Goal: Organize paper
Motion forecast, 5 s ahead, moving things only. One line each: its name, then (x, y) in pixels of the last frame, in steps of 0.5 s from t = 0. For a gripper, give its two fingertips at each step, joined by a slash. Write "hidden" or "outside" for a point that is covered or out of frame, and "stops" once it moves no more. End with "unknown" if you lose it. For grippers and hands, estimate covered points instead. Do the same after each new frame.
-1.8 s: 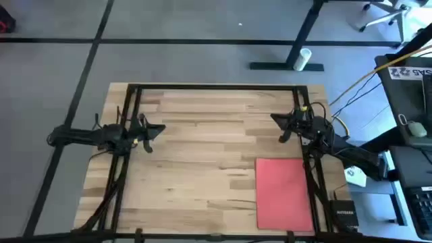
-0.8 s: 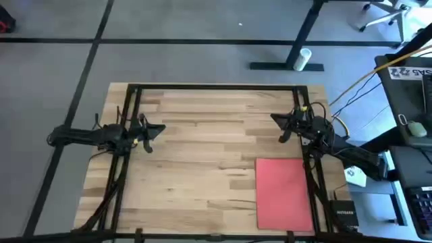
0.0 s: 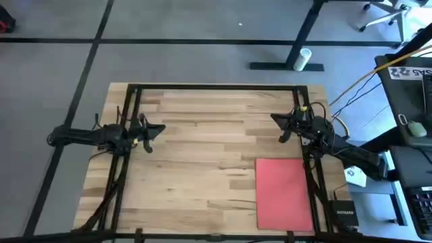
right gripper: (271, 115)/(271, 115) (271, 115)/(271, 115) (271, 115)/(271, 115) (271, 115)/(271, 115) (271, 116)/(271, 116) (268, 125)/(268, 125) (262, 131)/(262, 130) (256, 137)/(256, 136) (257, 147)/(257, 145) (260, 157)/(260, 154) (260, 160)/(260, 157)

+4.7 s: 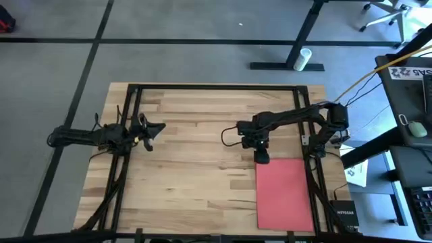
red paper sheet: (283, 194) (283, 194) (283, 194) (282, 194) (282, 194) (282, 194) (282, 194) (282, 194) (282, 194) (283, 194) (271, 187)
left gripper: (165, 125)/(165, 125) (165, 125)/(165, 125) (165, 125)/(165, 125) (166, 126)/(166, 126) (167, 132)/(167, 132) stops
right gripper: (261, 160)/(261, 157) (260, 160)/(260, 157) (259, 159)/(259, 157) (257, 158)/(257, 155) (253, 154)/(253, 151) (258, 158)/(258, 156) (260, 160)/(260, 157) (259, 160)/(259, 157) (260, 160)/(260, 157) (261, 161)/(261, 159) (253, 153)/(253, 152)

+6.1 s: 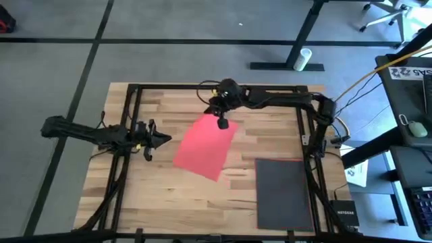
red paper sheet: (206, 146) (204, 156) (202, 161) (202, 162) (202, 162) (200, 160) (192, 153) (184, 147) (181, 146) (179, 145) (175, 142)
left gripper: (171, 138)/(171, 138) (184, 142)/(184, 142) (191, 147)/(191, 147) (190, 153)/(190, 152) (190, 159)/(190, 158) (190, 164)/(190, 162) (183, 161)/(183, 159) (180, 156)/(180, 154) (180, 158)/(180, 156) (178, 163)/(178, 161) (174, 167)/(174, 165)
right gripper: (205, 113)/(205, 112) (196, 111)/(195, 110) (197, 113)/(196, 112) (212, 124)/(211, 122) (227, 134)/(226, 132) (234, 139)/(233, 137) stops

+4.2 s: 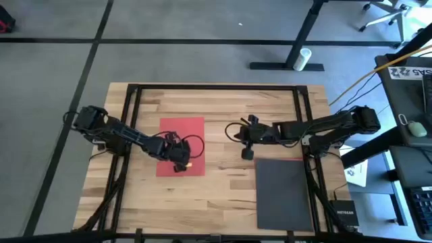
red paper sheet: (181, 146) (177, 144) (174, 141) (170, 138) (170, 138) (170, 136) (170, 131) (171, 127) (171, 123) stops
left gripper: (180, 161)/(180, 159) (176, 164)/(176, 163) (173, 168)/(173, 167) (169, 172)/(169, 171) (166, 175)/(166, 173) (167, 166)/(167, 165) (167, 161)/(167, 159) (176, 152)/(176, 150) (184, 143)/(184, 141) (191, 135)/(191, 133) (193, 131)/(199, 131)

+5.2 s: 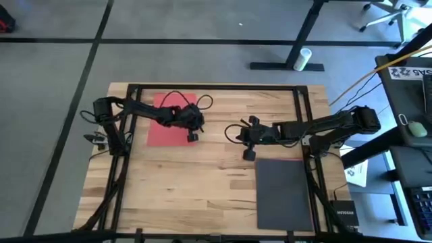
red paper sheet: (171, 119) (169, 119) (166, 118) (162, 117) (159, 117) stops
left gripper: (193, 131)/(204, 132) (188, 130)/(200, 130) (186, 130)/(198, 130) (184, 131)/(197, 131) (182, 131)/(195, 131) (179, 143)/(193, 145) (182, 148)/(194, 151) (196, 158)/(198, 158) (209, 160)/(209, 159) stops
right gripper: (237, 140)/(236, 138) (237, 140)/(236, 138) (237, 140)/(236, 138) (237, 140)/(236, 138) (238, 140)/(236, 138) (238, 140)/(236, 138) (244, 153)/(243, 151) (256, 161)/(255, 159) stops

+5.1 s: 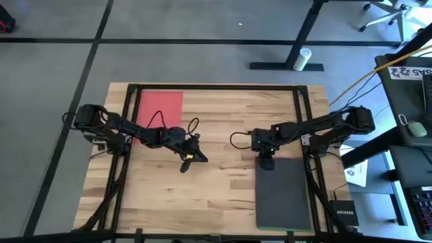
black paper sheet: (282, 192) (278, 186) (275, 181) (274, 179) (266, 173) (257, 167) (254, 165) (254, 165) (254, 165) (253, 163) (250, 154)
left gripper: (208, 161)/(208, 160) (208, 161)/(208, 160) (208, 160)/(208, 160) (209, 159)/(209, 159) (210, 158)/(210, 158) (211, 158)/(211, 157) (221, 156)/(221, 155) (234, 154)/(234, 153) (238, 152)/(238, 151) (236, 150)/(236, 149) (232, 146)/(232, 145)
right gripper: (258, 159)/(258, 157) (256, 153)/(256, 151) (255, 148)/(255, 146) (254, 146)/(254, 144) (249, 141)/(249, 139) (243, 135)/(243, 133) (246, 127)/(246, 125) (253, 120)/(253, 118) stops

